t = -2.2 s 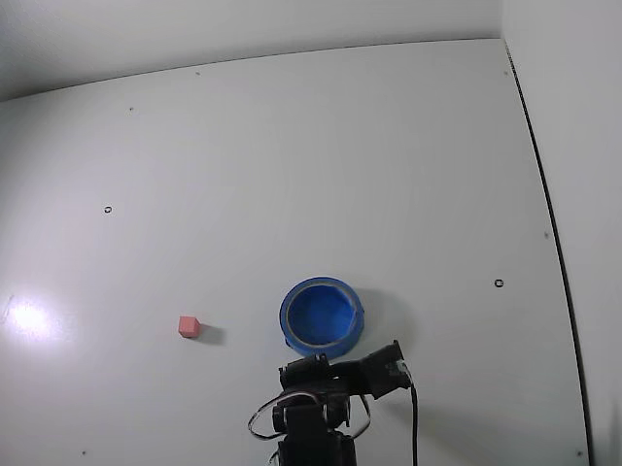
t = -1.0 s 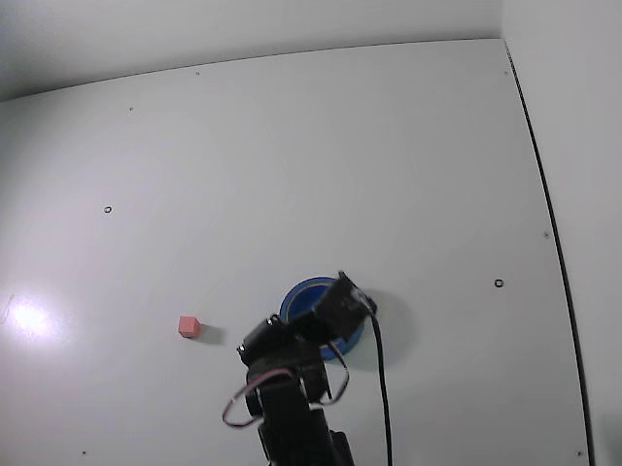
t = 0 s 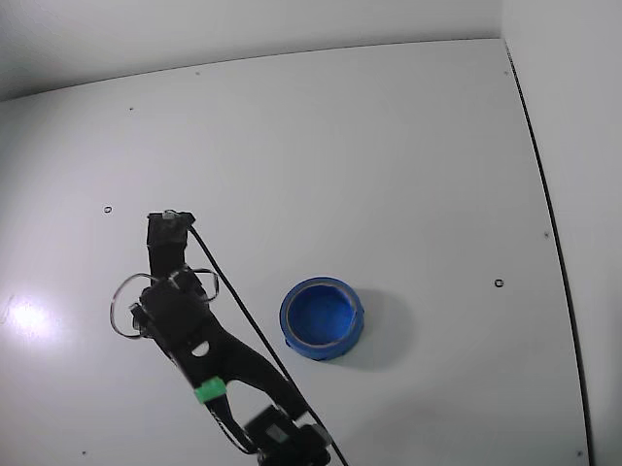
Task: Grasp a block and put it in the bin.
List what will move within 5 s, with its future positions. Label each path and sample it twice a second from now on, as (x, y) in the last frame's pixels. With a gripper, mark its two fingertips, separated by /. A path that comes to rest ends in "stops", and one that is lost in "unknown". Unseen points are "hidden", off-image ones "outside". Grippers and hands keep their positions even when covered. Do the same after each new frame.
gripper: (187, 322)/(141, 312) (186, 324)/(147, 321) (216, 317)/(179, 311) (220, 315)/(183, 308) (210, 316)/(173, 310) (197, 298)/(160, 291) (207, 312)/(170, 306) (209, 315)/(172, 306) (209, 315)/(187, 310) (215, 326)/(204, 324) (266, 284)/(256, 277)

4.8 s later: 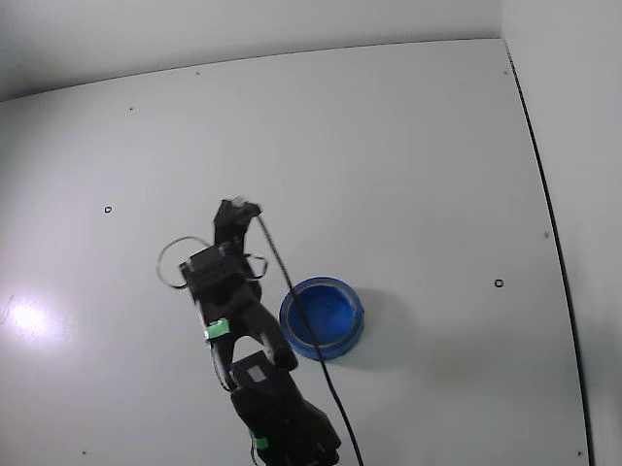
gripper: (243, 304)/(232, 299) (299, 290)/(289, 283) (333, 303)/(322, 295) (329, 281)/(320, 269) (338, 248)/(338, 248) (342, 288)/(342, 288) (322, 357)/(322, 357) (287, 387)/(287, 387) (311, 380)/(311, 380) stops

